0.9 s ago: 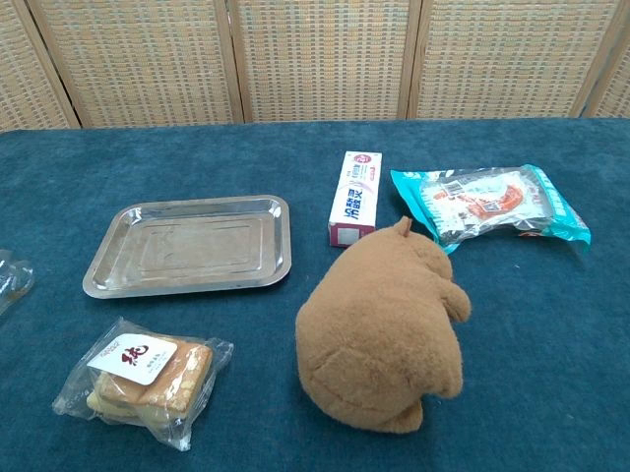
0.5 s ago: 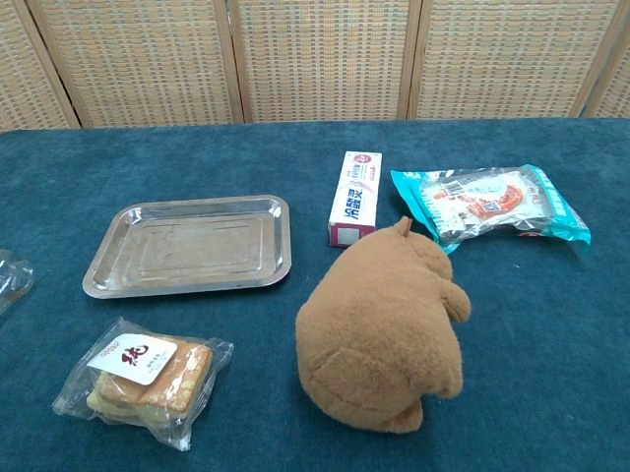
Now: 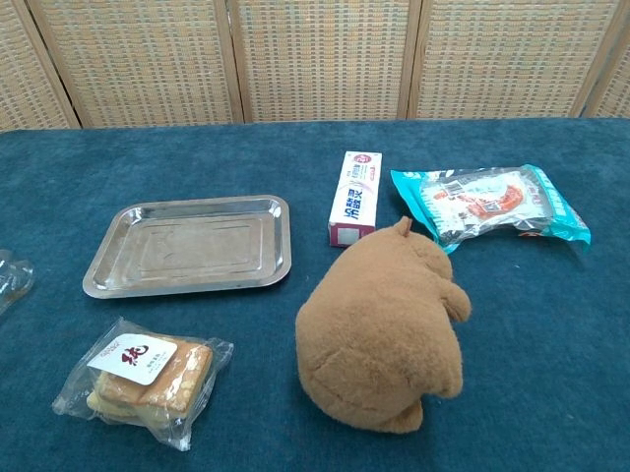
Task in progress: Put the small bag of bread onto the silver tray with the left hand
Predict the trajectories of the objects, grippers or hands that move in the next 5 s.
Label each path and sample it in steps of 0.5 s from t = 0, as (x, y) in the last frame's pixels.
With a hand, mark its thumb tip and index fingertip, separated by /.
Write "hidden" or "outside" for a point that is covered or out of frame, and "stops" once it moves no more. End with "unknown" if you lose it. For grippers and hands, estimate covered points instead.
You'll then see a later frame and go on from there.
small clear bag of bread: (146, 382) (146, 382) (146, 382) (146, 382) (130, 393) (122, 387) (120, 292) (128, 238) (136, 243) stops
left robot hand: outside outside (38, 394)/(139, 279) (73, 403)/(161, 301) (89, 376)/(140, 336) (87, 358)/(131, 334) (87, 265)/(128, 244) (95, 210)/(130, 184) (83, 180)/(121, 113) outside outside

